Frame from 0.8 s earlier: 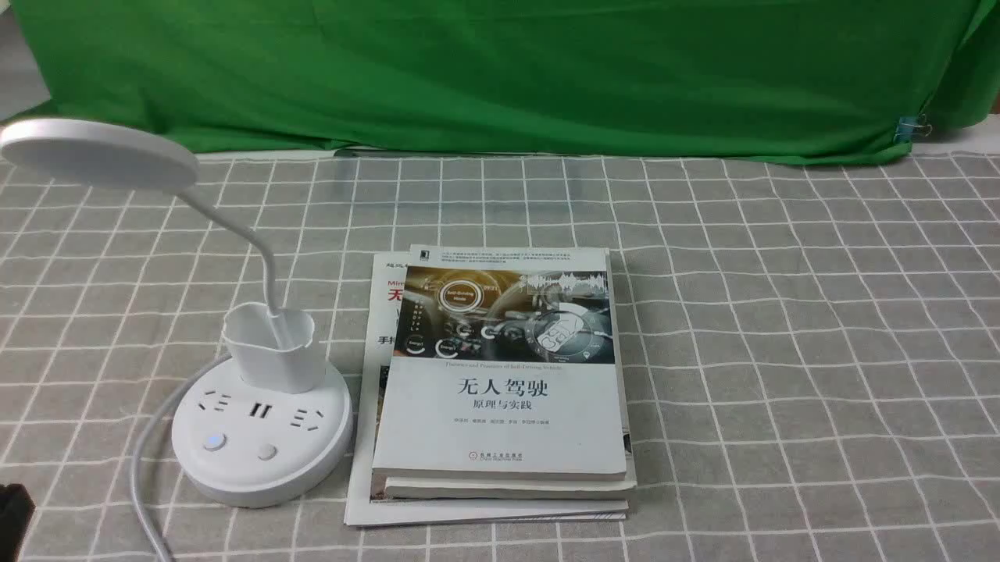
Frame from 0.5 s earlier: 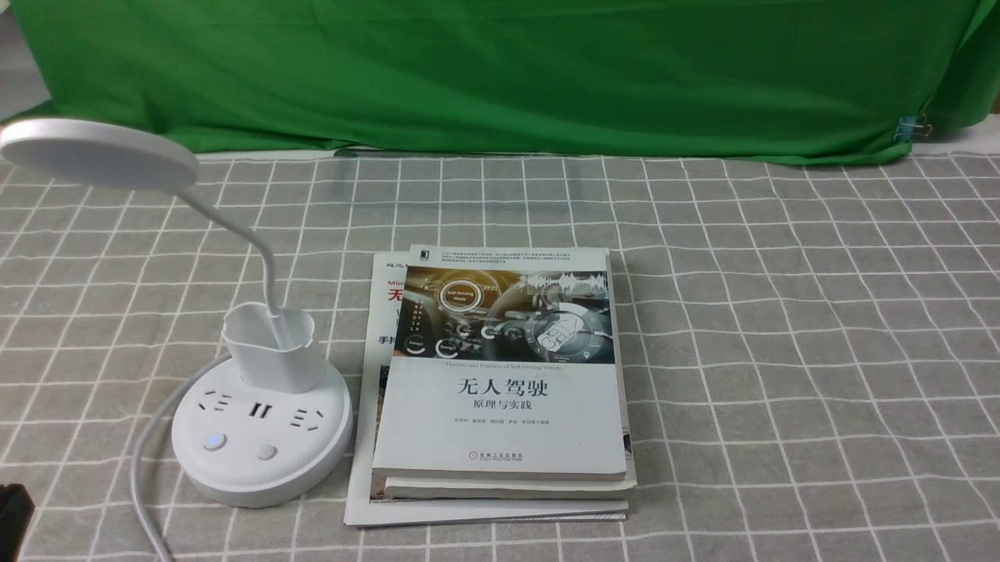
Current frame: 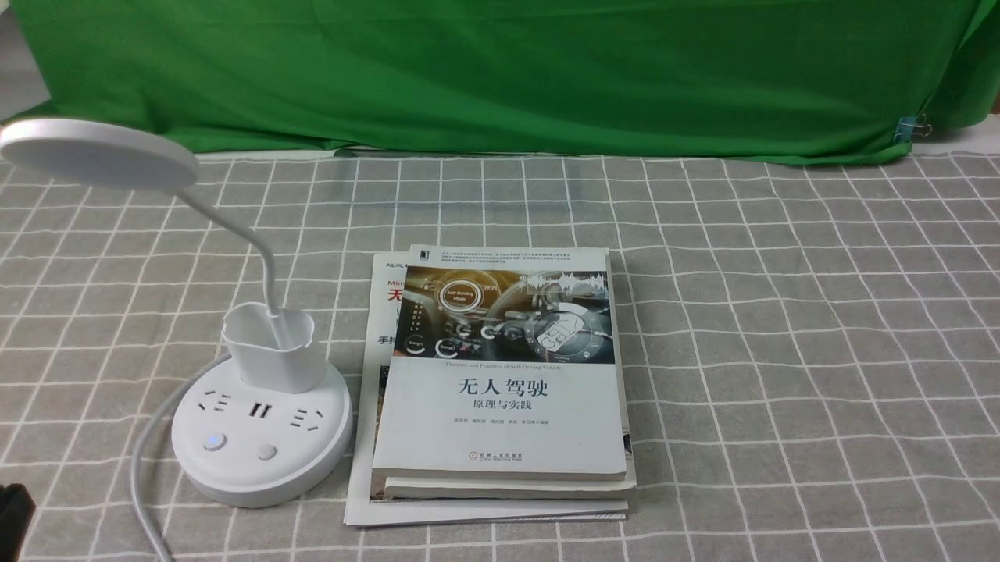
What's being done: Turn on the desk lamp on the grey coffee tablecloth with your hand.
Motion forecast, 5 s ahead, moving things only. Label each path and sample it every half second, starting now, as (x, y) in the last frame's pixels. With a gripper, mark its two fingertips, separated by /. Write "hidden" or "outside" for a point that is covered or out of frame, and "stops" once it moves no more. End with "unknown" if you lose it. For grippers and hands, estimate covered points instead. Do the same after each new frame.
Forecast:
robot's left gripper: (3, 501)/(11, 501) outside outside outside (147, 456)/(155, 456) (242, 444)/(248, 446) (263, 433)/(265, 434) (275, 430)/(277, 431) (228, 375)/(230, 375) (248, 451)/(249, 451) (261, 431)/(263, 432)

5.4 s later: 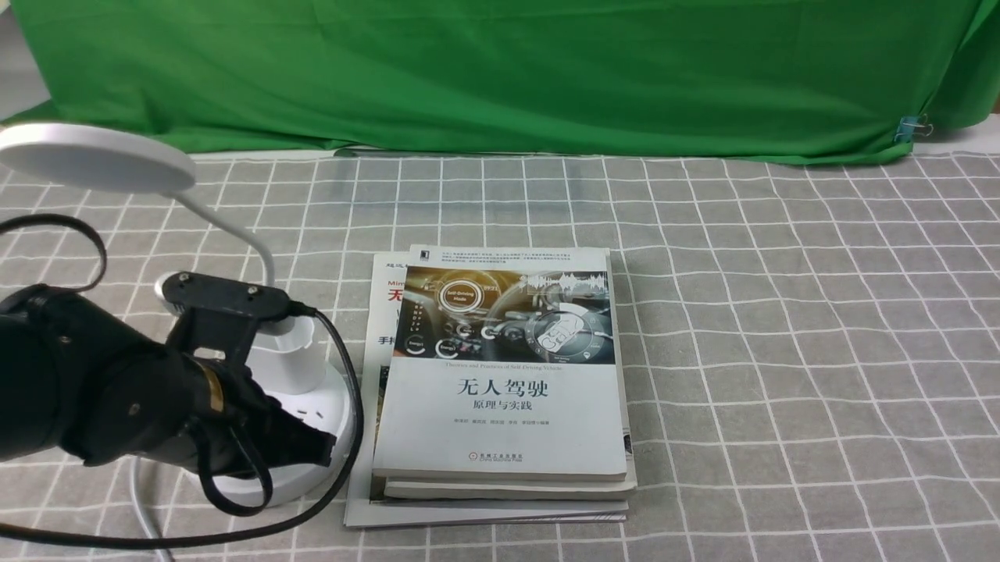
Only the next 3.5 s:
robot's left gripper: (271, 448)/(273, 448) (241, 410)/(243, 411) (175, 444)/(177, 444) (102, 393)/(105, 394) (62, 467)/(65, 468) (52, 508)/(55, 509) stops

